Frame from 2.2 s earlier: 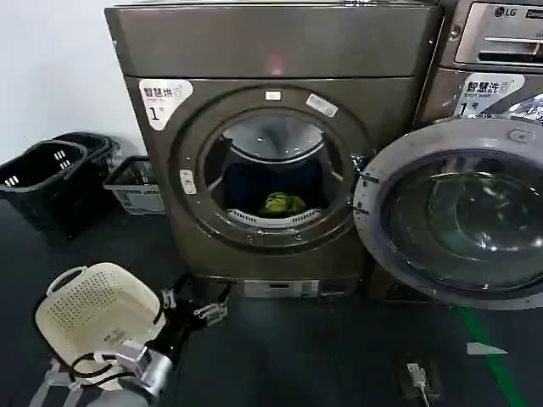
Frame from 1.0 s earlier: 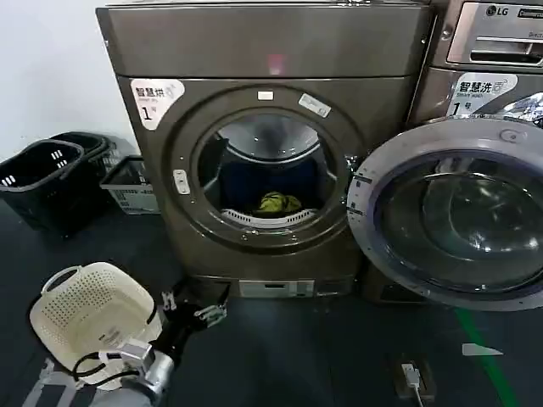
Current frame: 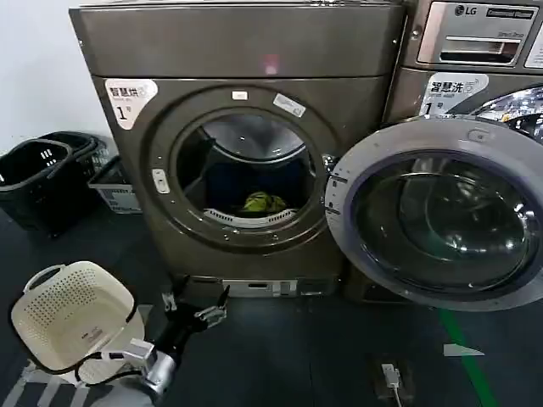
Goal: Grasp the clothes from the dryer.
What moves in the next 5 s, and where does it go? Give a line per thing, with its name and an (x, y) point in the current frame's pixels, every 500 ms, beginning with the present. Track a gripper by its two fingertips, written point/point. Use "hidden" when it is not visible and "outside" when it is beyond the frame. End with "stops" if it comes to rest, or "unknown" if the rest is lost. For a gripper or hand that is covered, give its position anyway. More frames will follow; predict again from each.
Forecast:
yellow-green garment: (263, 203) (254, 203) (248, 203) (244, 203) (243, 204) (242, 209) (241, 214) (240, 220) (239, 227) (237, 237) (235, 248)

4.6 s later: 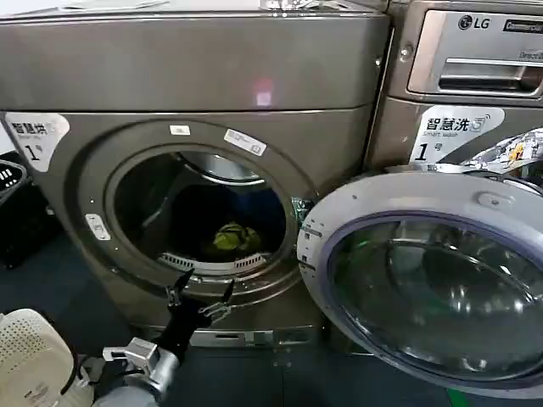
yellow-green garment: (236, 239) (234, 250) (232, 262) (230, 274) (228, 282) stops
robot's left gripper: (200, 270)/(231, 279) (200, 270)/(231, 279) (200, 270)/(231, 279) (200, 269)/(231, 278) (194, 255)/(225, 270) (206, 234)/(225, 258) (220, 251)/(227, 280) (222, 255)/(222, 284) (225, 260)/(221, 287) (230, 271)/(226, 299) (226, 276)/(222, 304)

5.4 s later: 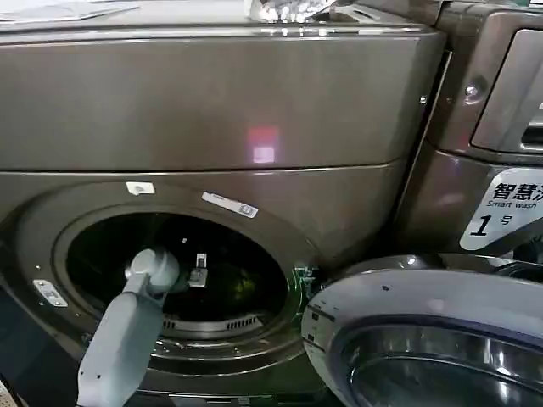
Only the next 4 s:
yellow-green garment: (228, 282) (231, 282) (232, 282) (239, 275) (239, 258) (227, 254) (212, 254) (204, 256) (201, 259)
robot's left gripper: (224, 279)/(221, 307) (222, 295)/(221, 301) (222, 298)/(221, 302) (227, 287)/(227, 289) (237, 256)/(237, 256) (236, 228)/(236, 228) (220, 231)/(220, 231) (201, 253)/(201, 253) (198, 260)/(198, 260)

